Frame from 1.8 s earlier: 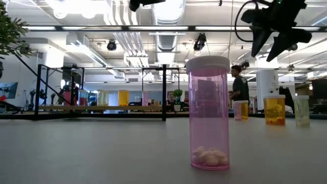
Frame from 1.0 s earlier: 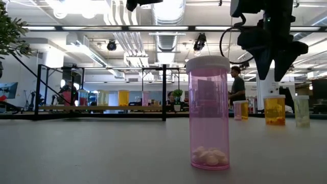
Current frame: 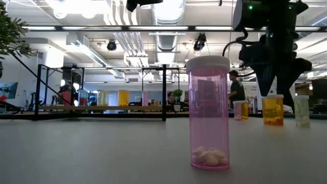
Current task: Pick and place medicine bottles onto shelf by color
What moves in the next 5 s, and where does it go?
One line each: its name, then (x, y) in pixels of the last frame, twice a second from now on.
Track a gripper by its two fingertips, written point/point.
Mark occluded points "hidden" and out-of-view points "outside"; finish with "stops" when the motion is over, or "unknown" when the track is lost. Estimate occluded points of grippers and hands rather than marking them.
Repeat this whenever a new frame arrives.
orange pill bottle with red pills: (273, 110) (269, 108) (261, 104) (229, 95) (197, 97) (175, 104) (157, 110) (141, 110) (137, 110) stops
robot's left gripper: (163, 1)/outside (163, 1)/outside (163, 1)/outside outside outside outside stops
robot's right gripper: (261, 98)/(276, 101) (262, 100)/(273, 102) (253, 92)/(264, 95) (219, 83)/(226, 87) (185, 89)/(194, 91) (165, 94)/(175, 97) (148, 100)/(158, 102) (131, 101)/(141, 103) (129, 102)/(139, 104) (127, 95)/(140, 98) (147, 67)/(157, 72)

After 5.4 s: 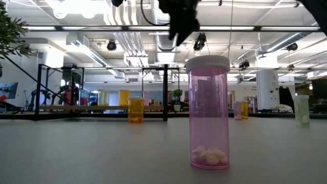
pink pill bottle: (238, 110) (238, 110) (238, 110) (238, 110) (237, 110) (235, 109) (225, 102) (215, 94) (201, 91) (184, 96) (174, 103)
robot's right gripper: (169, 41)/(176, 47) (220, 67)/(228, 68) (235, 91)/(245, 88) (224, 100)/(236, 99) (225, 104)/(236, 104) (227, 106)/(236, 105) (229, 105)/(235, 105) (215, 85)/(220, 86) (190, 74)/(196, 76) (175, 88)/(180, 89) (165, 97)/(170, 98)

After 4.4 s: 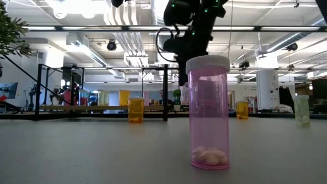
pink pill bottle: (186, 94) (176, 101) (166, 109) (164, 110) stops
robot's right gripper: (178, 87)/(183, 88) (165, 95)/(171, 96) (157, 105)/(163, 106) (154, 104)/(160, 104) (153, 104)/(161, 105) (167, 84)/(176, 86) (216, 80)/(221, 76) (233, 91)/(243, 89) (233, 93)/(242, 91) (236, 100)/(245, 97) (236, 105)/(244, 102)

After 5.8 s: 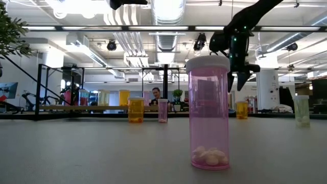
orange pill bottle: (242, 110) (242, 110) (242, 110) (242, 110) (242, 110) (241, 110) (239, 109) (231, 100) (212, 87) (188, 77) (170, 86)
robot's left gripper: (147, 3)/outside (147, 3)/outside (147, 3)/outside (147, 4)/outside (147, 4)/outside (147, 4)/outside (147, 4)/outside (147, 4)/outside (147, 4)/outside (141, 11)/(145, 3) (136, 2)/outside
robot's right gripper: (227, 92)/(237, 90) (225, 91)/(234, 90) (222, 91)/(234, 91) (224, 91)/(238, 90) (229, 100)/(242, 98) (229, 109)/(242, 107) (233, 109)/(241, 108) (223, 98)/(233, 99) (201, 80)/(212, 85) (177, 66)/(190, 74) (156, 83)/(171, 88)

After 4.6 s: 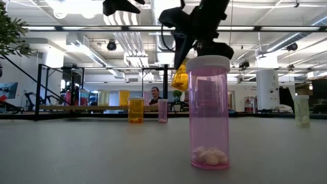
orange pill bottle: (183, 75) (167, 89) (151, 103) (147, 108) stops
robot's left gripper: (140, 12)/(144, 4) (136, 1)/outside (133, 5)/outside (133, 5)/outside (133, 10)/(135, 1) (133, 10)/(136, 0) (133, 10)/(136, 1) (132, 11)/(135, 1) (132, 10)/(135, 1) (132, 2)/outside outside
robot's right gripper: (172, 70)/(186, 78) (152, 86)/(168, 90) (136, 103)/(151, 104) (135, 111)/(150, 111) (136, 111)/(151, 112) (134, 111)/(151, 112) (132, 96)/(153, 100) (164, 50)/(182, 60) (166, 20)/(190, 43) outside/(211, 31) outside/(189, 30)

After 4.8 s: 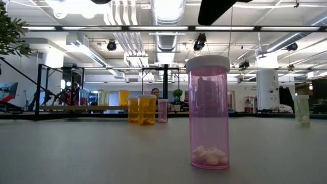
pink pill bottle: (208, 112) (208, 112) (208, 112) (209, 112) (199, 109) (177, 103) (169, 107) (165, 109) (168, 111) stops
robot's right gripper: outside/(196, 23) (209, 27)/(192, 68) (191, 62)/(180, 92) (192, 85)/(185, 95) (192, 89)/(188, 94) (163, 93)/(164, 93) (160, 106)/(164, 106) (157, 108)/(162, 108) (161, 110)/(165, 110) (164, 113)/(170, 111) (163, 71)/(171, 76)

